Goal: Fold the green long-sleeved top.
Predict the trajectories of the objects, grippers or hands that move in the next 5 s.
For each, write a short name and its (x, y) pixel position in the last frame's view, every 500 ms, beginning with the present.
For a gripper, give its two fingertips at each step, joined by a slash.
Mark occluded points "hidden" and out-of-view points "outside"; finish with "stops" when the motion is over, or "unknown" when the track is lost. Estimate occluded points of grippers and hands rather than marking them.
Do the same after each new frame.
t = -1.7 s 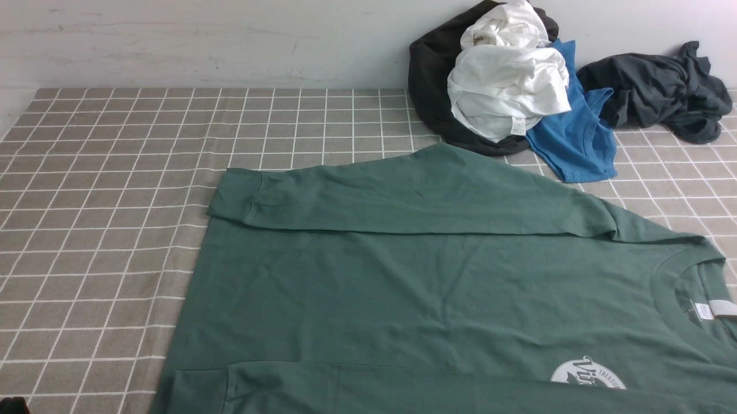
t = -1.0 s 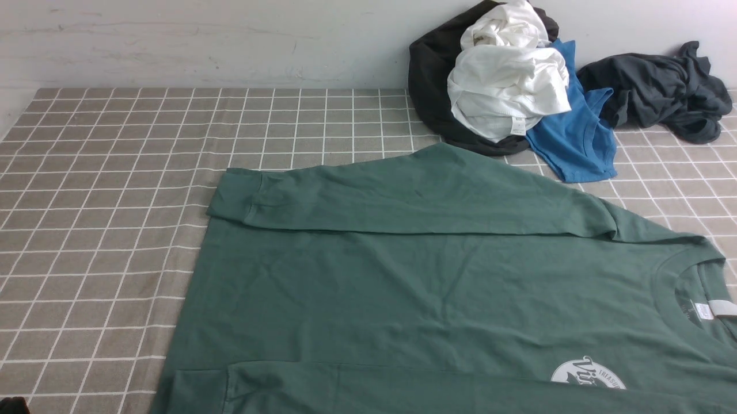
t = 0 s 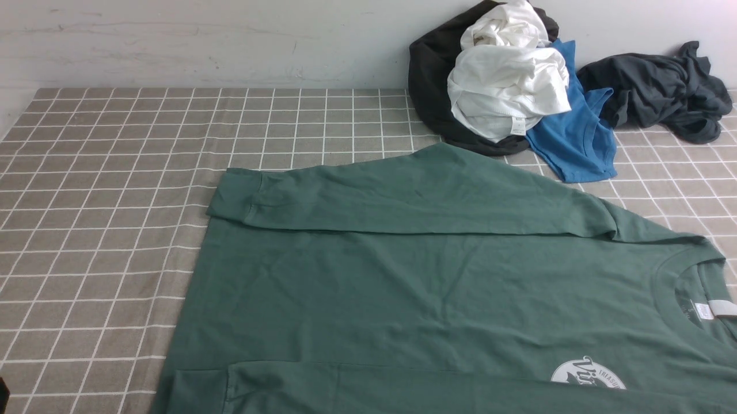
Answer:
robot's left gripper: outside (26, 381)/(26, 381) (5, 359)/(5, 359) (78, 371)/(78, 371) outside (175, 393)/outside (200, 359)/(242, 384) (216, 380)/(246, 399) (229, 376)/(232, 378) (251, 278)/(254, 280) (229, 230)/(261, 246)
robot's right gripper: outside outside outside outside outside (612, 413)/(612, 413) (604, 394)/(604, 394) (599, 383)/(599, 383) (600, 383)/(600, 383) (626, 375)/(626, 375) (624, 344)/(624, 344)

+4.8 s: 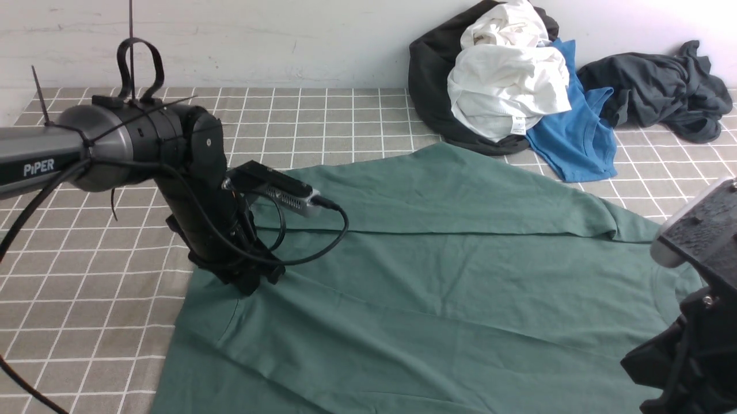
robot's left gripper: (239, 284)/(252, 291) (222, 210)/(261, 225) (239, 216)/(267, 225) (250, 218)/(252, 218) (235, 196)/(237, 196) (219, 352)/(221, 353) (202, 374)/(221, 391) outside outside outside outside
robot's right gripper: (635, 368)/(635, 368) (615, 323)/(615, 323) (608, 332)/(608, 332) (605, 326)/(605, 326) (608, 325)/(608, 325) (601, 330)/(601, 330) (634, 360)/(634, 360) (675, 400)/(675, 400) outside outside outside

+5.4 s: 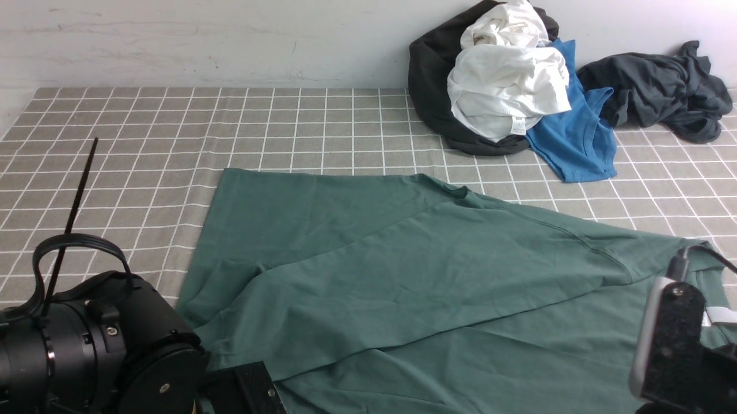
green long-sleeved top: (440, 312) (440, 312) (428, 298) (409, 276) (417, 262) (432, 250) (438, 245) stops
robot's left gripper: outside outside outside (169, 325)/(170, 326) (208, 167)/(209, 168) (231, 165)/(235, 170) (196, 153)/(222, 167) (240, 173)/(240, 173) (239, 152)/(239, 152) (211, 229)/(211, 229) (227, 292)/(227, 292)
robot's right gripper: outside outside outside (629, 311)/(629, 308) (580, 195)/(581, 193) (555, 205)/(560, 199) (515, 200)/(538, 184) (449, 207)/(463, 199) (531, 109)/(548, 105) (648, 170)/(669, 164) (711, 273)/outside

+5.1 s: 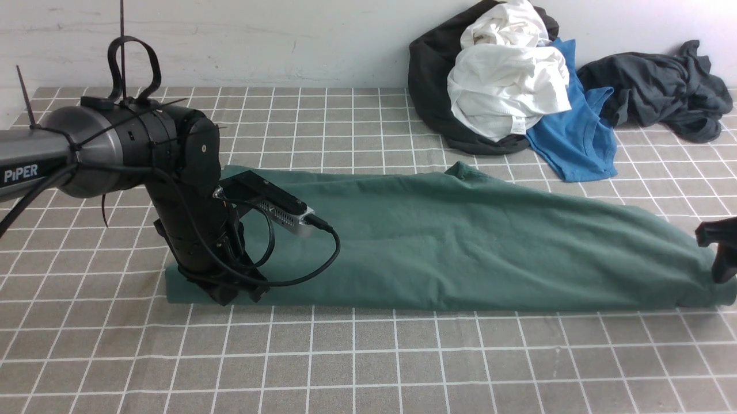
green long-sleeved top: (435, 244) (436, 243) (452, 234) (445, 229) (395, 239) (388, 245) stops
robot's left gripper: (228, 299)/(228, 299) (231, 299)/(231, 299) (213, 267)/(213, 267) (120, 145)/(120, 145) (18, 167)/(18, 167) (7, 187)/(7, 187) outside outside outside outside outside
robot's right gripper: (717, 279)/outside (664, 291)/(703, 295) outside (550, 79)/(553, 78) (302, 213)/(304, 212) (279, 201)/(313, 180) (327, 259)/(359, 238) (313, 153)/(352, 132) (446, 176)/(464, 161) (672, 175)/(677, 169) (706, 275)/(709, 269)

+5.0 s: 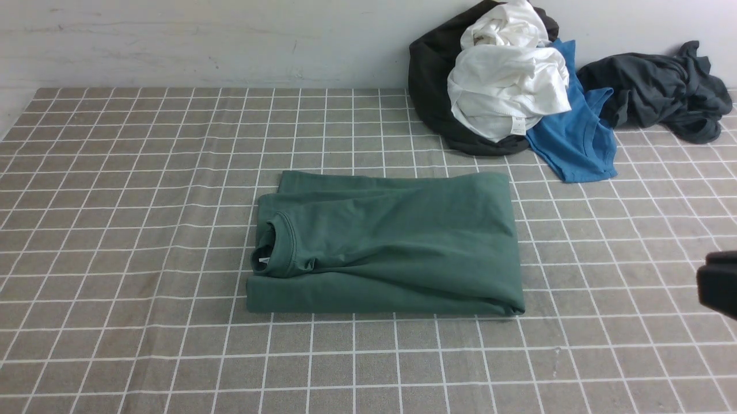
robot's right gripper: (706, 275)/(709, 269) (672, 259)/(672, 259) outside outside stops

